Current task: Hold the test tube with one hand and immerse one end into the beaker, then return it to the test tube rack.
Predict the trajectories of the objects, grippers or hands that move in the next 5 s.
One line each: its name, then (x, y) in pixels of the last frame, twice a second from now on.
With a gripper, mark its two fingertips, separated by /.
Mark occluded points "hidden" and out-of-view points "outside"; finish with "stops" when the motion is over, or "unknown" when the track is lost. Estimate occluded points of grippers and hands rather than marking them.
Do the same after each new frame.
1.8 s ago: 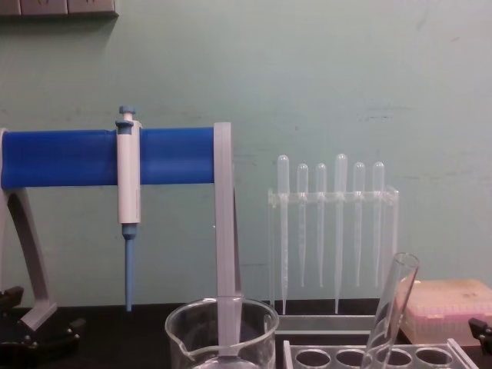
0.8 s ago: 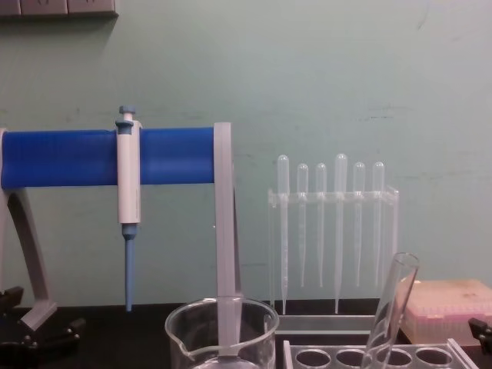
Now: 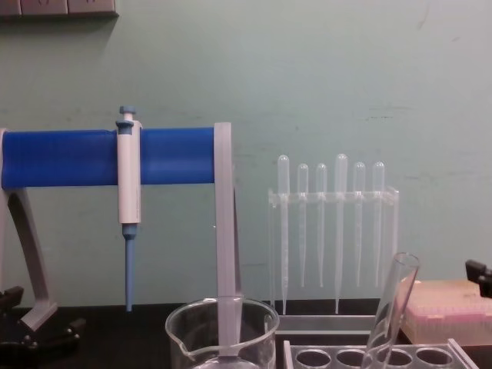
glass test tube with liquid: (374, 359) (374, 359) (374, 359) (374, 359) (374, 359) (374, 359) (376, 358) (376, 334) (370, 268) (360, 205) (356, 207)
robot's right gripper: (473, 273)/outside (480, 310)/outside (452, 367)/(473, 318) (405, 343)/(427, 296) (367, 330)/(394, 288) (368, 327)/(392, 290) (376, 315)/(387, 297) (381, 311)/(387, 301) (375, 199)/(379, 190) (354, 156)/(357, 149) (353, 157)/(356, 151)

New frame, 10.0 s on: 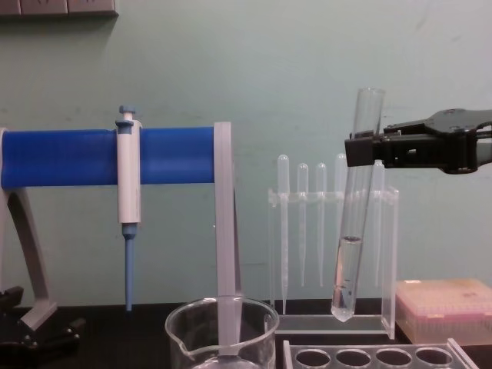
glass test tube with liquid: (357, 205) (357, 205) (351, 191) (287, 150) (231, 201) (230, 264) (230, 289) (230, 314) (232, 327) (233, 332) (233, 332)
robot's right gripper: (353, 156)/(357, 149) (353, 156)/(357, 149) (348, 144)/(352, 137) (284, 99)/(289, 94) (224, 148)/(230, 142) (221, 209)/(227, 202) (225, 245)/(231, 236) (221, 260)/(227, 251) (224, 279)/(230, 269) stops

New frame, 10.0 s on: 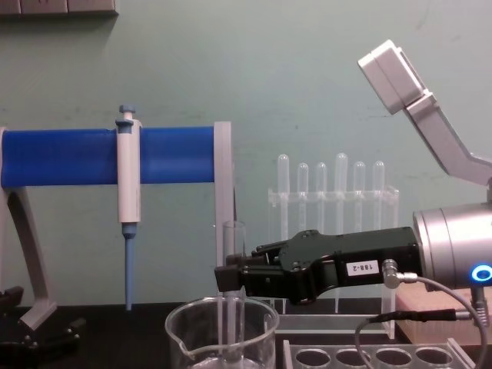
glass test tube with liquid: (233, 332) (233, 332) (233, 332) (233, 332) (232, 309) (235, 248) (262, 188) (321, 191) (361, 224) (370, 252) (373, 278)
robot's right gripper: (223, 279)/(229, 269) (223, 279)/(230, 270) (223, 279)/(230, 270) (223, 279)/(229, 270) (223, 266)/(229, 257) (224, 191)/(232, 186) (250, 131)/(258, 127) (314, 132)/(321, 127) (361, 172)/(368, 166) (366, 205)/(372, 198) (367, 232)/(374, 223)

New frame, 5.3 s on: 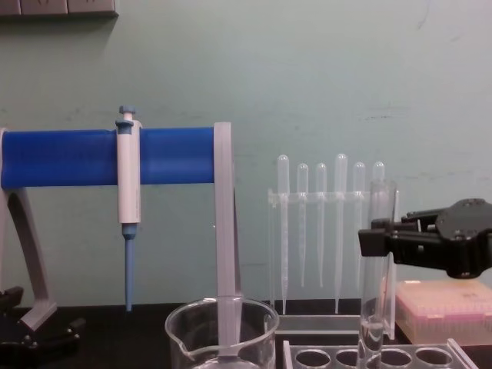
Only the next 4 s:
glass test tube with liquid: (374, 294) (372, 323) (374, 337) (375, 345) (367, 356) (364, 361) stops
robot's right gripper: (368, 244)/(374, 235) (364, 275)/(371, 266) (365, 291)/(372, 282) (361, 293)/(373, 278) (352, 254)/(379, 226) (395, 169)/(445, 154) (471, 223)/outside (473, 243)/outside (472, 241)/outside

